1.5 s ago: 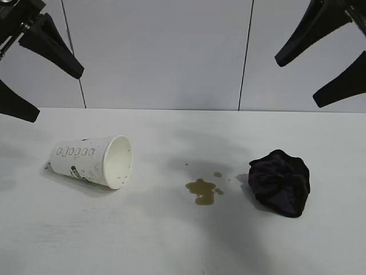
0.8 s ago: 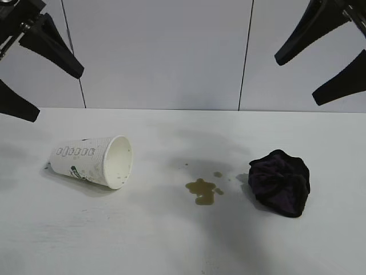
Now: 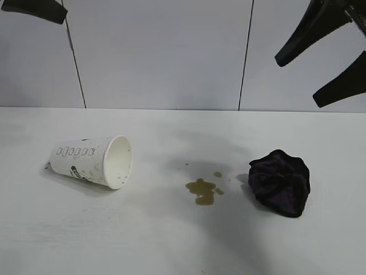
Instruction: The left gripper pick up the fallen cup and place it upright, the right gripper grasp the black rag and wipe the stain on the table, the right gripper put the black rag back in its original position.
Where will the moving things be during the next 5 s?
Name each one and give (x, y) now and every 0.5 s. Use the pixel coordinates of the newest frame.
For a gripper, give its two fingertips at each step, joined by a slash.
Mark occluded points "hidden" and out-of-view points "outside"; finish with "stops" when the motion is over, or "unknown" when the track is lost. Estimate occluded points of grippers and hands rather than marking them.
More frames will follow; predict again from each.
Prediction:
white paper coffee cup: (93, 162) (93, 162) (93, 162) (93, 162) (93, 162) (92, 162) (90, 164) (92, 151) (94, 106) (90, 68) (64, 66)
left gripper: (94, 0)/(63, 18) (110, 45)/(85, 77) (125, 88)/(104, 134) (120, 106)/(96, 152) (109, 124)/(84, 168) (111, 126)/(86, 171) (112, 144)/(89, 188) (113, 137)/(99, 179) (114, 90)/(112, 121) (107, 49)/(115, 68) (77, 41)/(83, 51)

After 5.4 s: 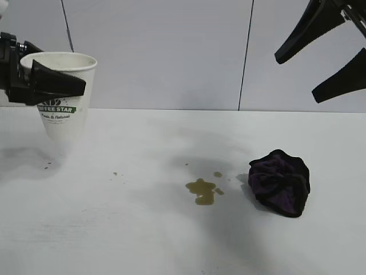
white paper coffee cup: (62, 95) (69, 136) (67, 140) (66, 145) (63, 141) (90, 139) stops
left gripper: (73, 72)/(84, 88) (76, 109)/(90, 132) (73, 114)/(88, 140) (69, 119)/(85, 149) (56, 127)/(74, 164) (59, 119)/(73, 151) (20, 117)/(32, 141) outside outside outside outside
right gripper: (277, 60)/(315, 98) (277, 60)/(315, 98) (277, 59)/(315, 97) (277, 58)/(315, 96) (277, 58)/(315, 95) (277, 57)/(315, 95) (277, 57)/(315, 95) (277, 57)/(315, 94) (279, 61)/(316, 97) (283, 67)/(321, 102) (289, 76)/(328, 108)

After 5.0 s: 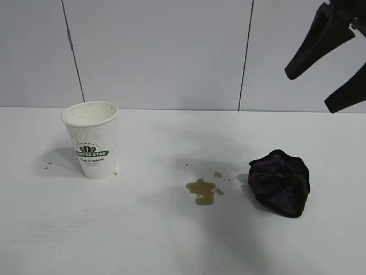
black-purple rag: (280, 183) (280, 183) (280, 183) (280, 183) (278, 186) (274, 187) (247, 176) (213, 156) (183, 151) (192, 178) (237, 179)
right gripper: (289, 76)/(328, 108) (313, 103)/(356, 124) (314, 133)/(356, 143) (267, 154)/(311, 162) (263, 175)/(303, 183) (259, 180)/(297, 187) (246, 171)/(256, 173) (213, 150)/(222, 152) (182, 145)/(191, 148) (190, 174)/(199, 176) (236, 174)/(246, 176)

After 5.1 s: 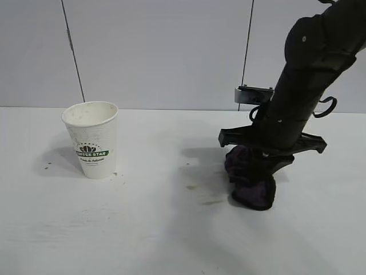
black-purple rag: (250, 178) (222, 181) (189, 196) (182, 176) (212, 171) (234, 189) (176, 210) (170, 197) (225, 174) (225, 170) (193, 169)
right gripper: (250, 173)/(259, 175) (222, 174)/(231, 175) (188, 188)/(197, 190) (180, 170)/(189, 172) (211, 167)/(220, 169) (235, 185)/(244, 187) (176, 203)/(186, 205) (170, 192)/(180, 194) (225, 170)/(234, 172) (223, 165)/(233, 167) (189, 161)/(205, 163)

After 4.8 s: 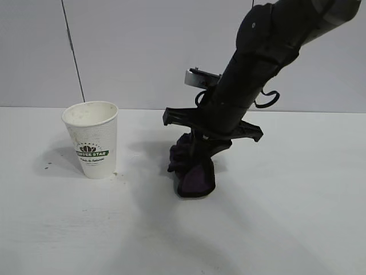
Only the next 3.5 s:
black-purple rag: (192, 166) (193, 177) stops
right gripper: (191, 158)/(200, 160) (184, 166)/(215, 169) (228, 137)/(266, 138) (351, 86)/(362, 86) outside outside outside outside

